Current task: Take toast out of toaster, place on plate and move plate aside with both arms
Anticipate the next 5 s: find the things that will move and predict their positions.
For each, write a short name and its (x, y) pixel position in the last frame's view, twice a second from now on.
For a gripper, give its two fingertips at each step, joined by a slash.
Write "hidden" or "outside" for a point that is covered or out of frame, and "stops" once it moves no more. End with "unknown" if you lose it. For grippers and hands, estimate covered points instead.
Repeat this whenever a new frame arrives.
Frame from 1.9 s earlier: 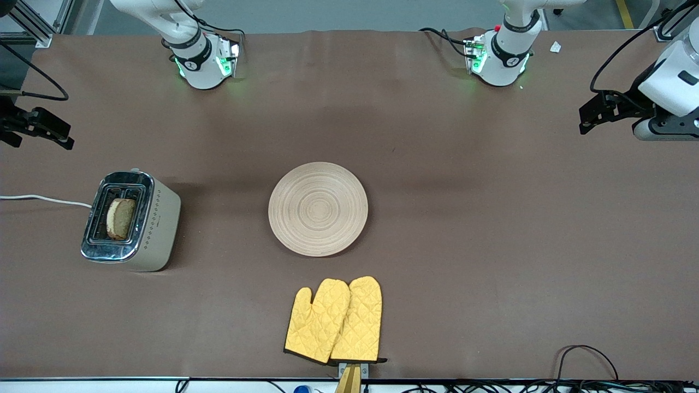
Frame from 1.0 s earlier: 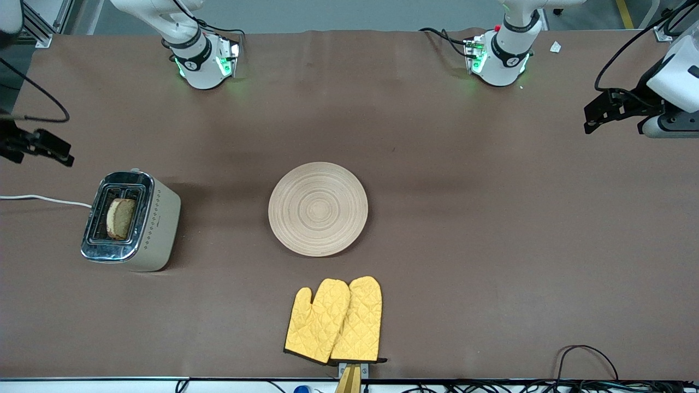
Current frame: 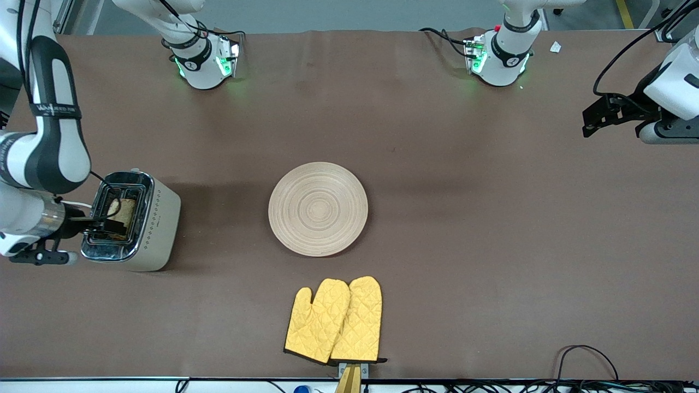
slice of toast: (120, 218) (120, 218) (120, 218) (183, 216) (251, 214) (304, 212) (299, 214) (295, 216) stops
robot's left gripper: (586, 134)/(634, 134) (584, 138)/(632, 138) (588, 138)/(636, 138) (598, 139)/(646, 138) (599, 139)/(646, 138) (600, 139)/(648, 137) (586, 141)/(631, 141) (551, 150)/(590, 154) (508, 168)/(538, 173) (431, 191)/(456, 196) (388, 210)/(407, 213)
robot's right gripper: (90, 230)/(123, 231) (114, 227)/(130, 227) (110, 226)/(114, 226) (124, 217)/(129, 217) (214, 214)/(218, 214) (307, 213)/(311, 213) (307, 219)/(310, 219) (276, 220)/(288, 219) (246, 220)/(270, 218) (194, 226)/(223, 222) (108, 214)/(144, 211)

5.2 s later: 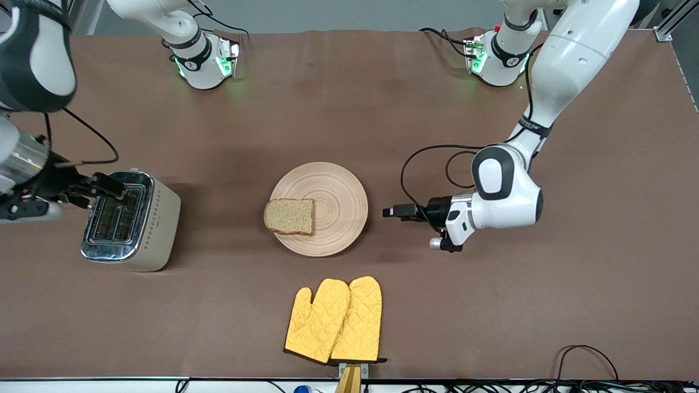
slice of toast: (289, 216) (289, 216) (289, 216) (289, 216) (289, 217) (299, 233) (319, 266) (356, 292) (412, 290) (463, 273) (495, 264)
round wooden plate: (318, 209) (318, 209) (318, 209) (318, 209) (318, 209) (328, 223) (348, 251) (384, 274) (440, 273) (490, 258) (520, 249)
robot's left gripper: (383, 214)/(399, 217) (373, 217)/(382, 221) (362, 214)/(370, 218) (361, 211)/(366, 214) (359, 209)/(361, 210) (359, 212)/(360, 212) (368, 228)/(370, 228) (432, 261)/(433, 262) (489, 260)/(489, 260) (536, 246)/(536, 247) (564, 236)/(564, 236)
robot's right gripper: (87, 203)/(124, 200) (46, 173)/(89, 171) (38, 163)/(83, 162) (30, 158)/(77, 157) (19, 157)/(66, 157) stops

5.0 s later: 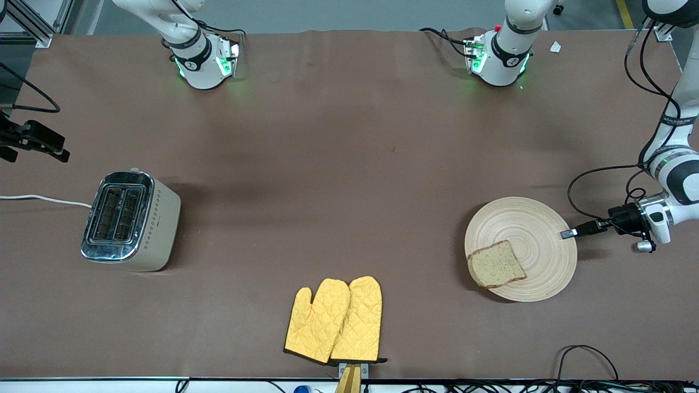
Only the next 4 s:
robot's left gripper: (564, 236)/(564, 236) (566, 231)/(566, 231) (577, 240)/(579, 240) (604, 239)/(615, 239) (598, 227)/(626, 225) (599, 208)/(639, 208) (595, 180)/(646, 179) (602, 139)/(650, 138) (588, 129)/(635, 129)

